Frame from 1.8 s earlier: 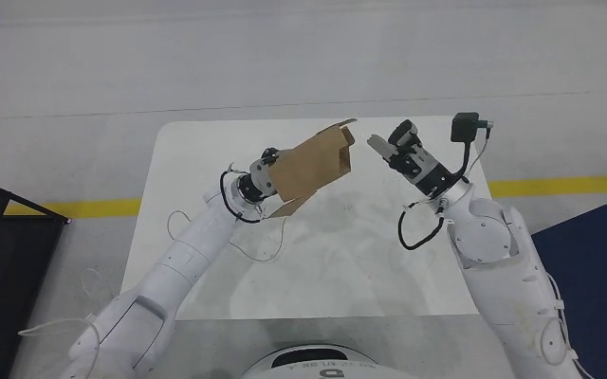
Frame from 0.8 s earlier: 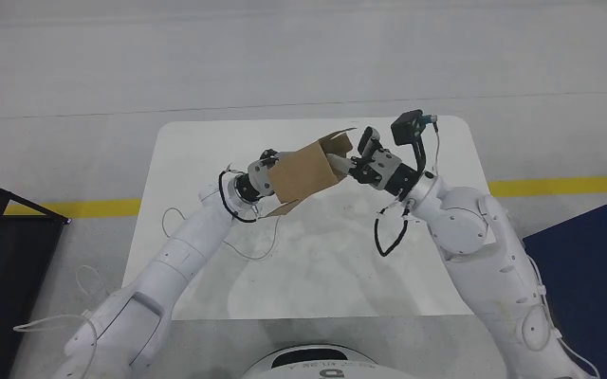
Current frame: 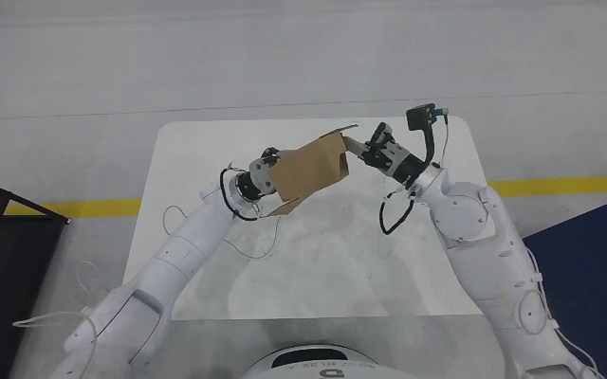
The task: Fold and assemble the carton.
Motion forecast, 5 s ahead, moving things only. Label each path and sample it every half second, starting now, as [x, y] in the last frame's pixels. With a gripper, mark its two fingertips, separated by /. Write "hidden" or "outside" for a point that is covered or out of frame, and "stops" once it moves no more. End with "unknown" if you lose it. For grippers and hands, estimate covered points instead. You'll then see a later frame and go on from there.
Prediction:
robot's left gripper: [305, 151]/[305, 151] [305, 152]/[305, 152] [304, 153]/[303, 152] [304, 153]/[303, 152] [304, 153]/[303, 152] [304, 153]/[303, 152] [304, 153]/[303, 152] [304, 153]/[303, 152] [294, 156]/[294, 155] [297, 160]/[296, 159] [293, 148]/[292, 148]
robot's right gripper: [341, 142]/[371, 129] [333, 148]/[361, 132] [339, 146]/[364, 131] [355, 138]/[373, 118] [329, 141]/[360, 121] [321, 151]/[352, 130] [321, 149]/[352, 128] [326, 145]/[356, 125] [355, 135]/[374, 123] [365, 123]/[366, 121] [402, 119]/[364, 137]

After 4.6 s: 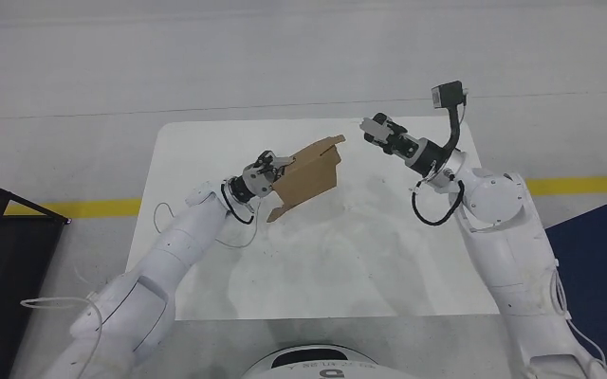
robot's left gripper: [298, 159]/[298, 159] [293, 148]/[293, 148] [295, 157]/[294, 156] [293, 160]/[293, 160] [294, 164]/[294, 164] [295, 166]/[295, 166] [295, 168]/[295, 168] stops
robot's right gripper: [365, 124]/[366, 121] [394, 126]/[355, 146] [371, 119]/[335, 145] [349, 125]/[316, 155] [389, 100]/[349, 125] [346, 120]/[316, 146] [394, 102]/[351, 133] [373, 112]/[334, 152] [343, 125]/[319, 158] [331, 148]/[323, 164] [338, 159]/[337, 169]

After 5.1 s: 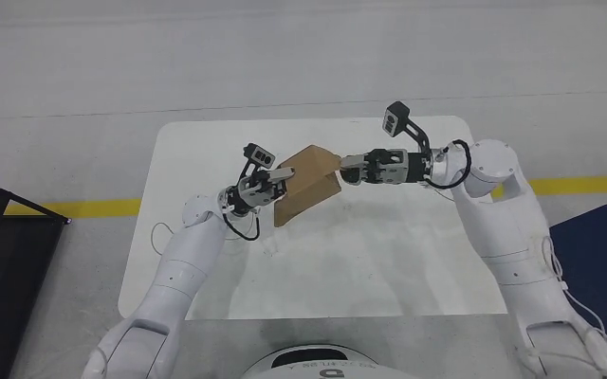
brown cardboard carton: [307, 183] [300, 180] [293, 177] [288, 176] [289, 181] [291, 187] [292, 186] [288, 182] [294, 189] [314, 188] [324, 188]
robot's left gripper: [297, 171]/[297, 170] [292, 171]/[292, 171] [286, 172]/[286, 171] [275, 161]/[275, 160] [294, 172]/[294, 172] [286, 166]/[286, 165] [289, 167]/[289, 166] [286, 161]/[285, 160] [294, 170]/[294, 170] [321, 178]/[322, 178] [342, 176]/[345, 173]
robot's right gripper: [339, 159]/[339, 169] [328, 163]/[340, 182] [323, 166]/[335, 185] [345, 135]/[355, 163] [331, 127]/[353, 143] [322, 158]/[346, 165] [317, 170]/[339, 173] [320, 163]/[340, 167] [374, 144]/[375, 157] [413, 147]/[400, 162] [407, 162]/[394, 176]

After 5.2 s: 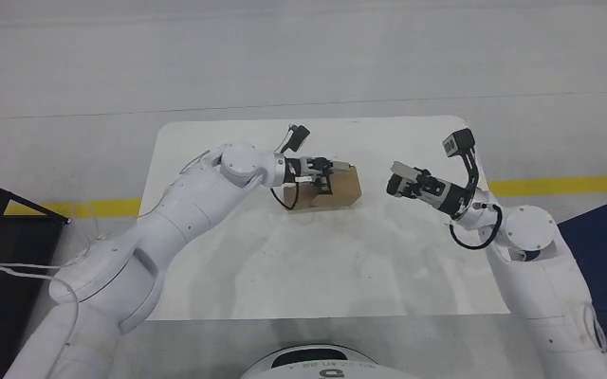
brown cardboard carton: [324, 189] [311, 186] [317, 186] [318, 190] [320, 196] [323, 200] [327, 203] [327, 204] [327, 204] [333, 201] [348, 193]
robot's left gripper: [335, 181]/[351, 165] [320, 177]/[326, 141] [326, 178]/[332, 143] [328, 182]/[337, 148] [330, 185]/[344, 151] [331, 192]/[357, 163] [333, 165]/[352, 132] [265, 162]/[250, 125] [276, 200]/[259, 161] [317, 179]/[301, 137] [343, 154]/[332, 114]
robot's right gripper: [395, 165]/[386, 178] [374, 163]/[375, 173] [355, 171]/[366, 179] [352, 171]/[352, 183] [340, 186]/[338, 201] [347, 195]/[340, 210] [355, 187]/[351, 200] [358, 169]/[361, 170] [353, 180]/[360, 180] [365, 195]/[366, 196] [363, 203]/[359, 200]

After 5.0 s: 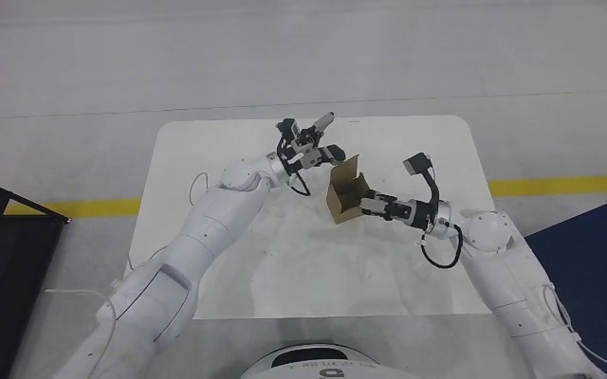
brown cardboard carton: [348, 193] [348, 193] [348, 193] [343, 194] [341, 196] [339, 199] [339, 199] [339, 199] [338, 201] [334, 210] [331, 214]
robot's left gripper: [343, 154]/[332, 114] [308, 166]/[293, 136] [307, 196]/[300, 162] [306, 192]/[300, 159] [297, 183]/[283, 152] [297, 183]/[283, 152] [297, 183]/[283, 152] [293, 185]/[280, 153] [282, 177]/[275, 149] [274, 179]/[265, 151] [277, 175]/[267, 146]
robot's right gripper: [363, 203]/[359, 200] [373, 186]/[367, 178] [371, 183]/[378, 182] [355, 205]/[358, 202] [355, 201]/[359, 199] [359, 194]/[363, 194] [338, 206]/[348, 191] [326, 234]/[336, 201] [305, 256]/[325, 208] [307, 245]/[328, 206] [311, 249]/[319, 229]

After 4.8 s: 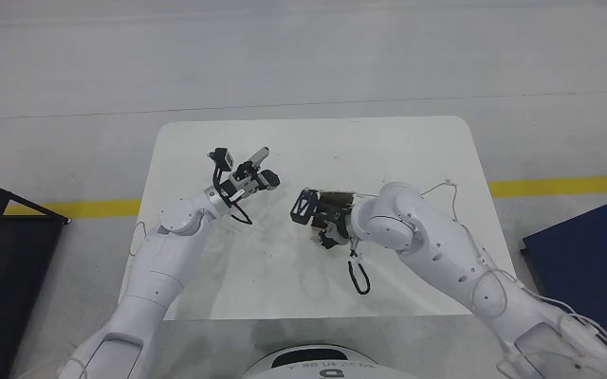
brown cardboard carton: [332, 216] [329, 224] [328, 231] [328, 232] [329, 231] [328, 228] [326, 226] [326, 226] [326, 226] [331, 231] [336, 236]
robot's left gripper: [277, 177]/[268, 148] [278, 175]/[268, 146] [280, 175]/[269, 145] [282, 176]/[272, 146] [282, 178]/[271, 149] [282, 180]/[270, 152] [286, 189]/[276, 162] [299, 207]/[293, 183] [305, 216]/[301, 193] [309, 221]/[306, 198] [304, 214]/[299, 190]
robot's right gripper: [310, 245]/[321, 222] [309, 261]/[314, 242] [315, 263]/[322, 236] [317, 263]/[323, 237] [319, 258]/[321, 250] [310, 267]/[324, 222] [324, 236]/[357, 184] [346, 244]/[380, 203] [343, 236]/[370, 212] [334, 235]/[359, 214] [343, 229]/[344, 229]

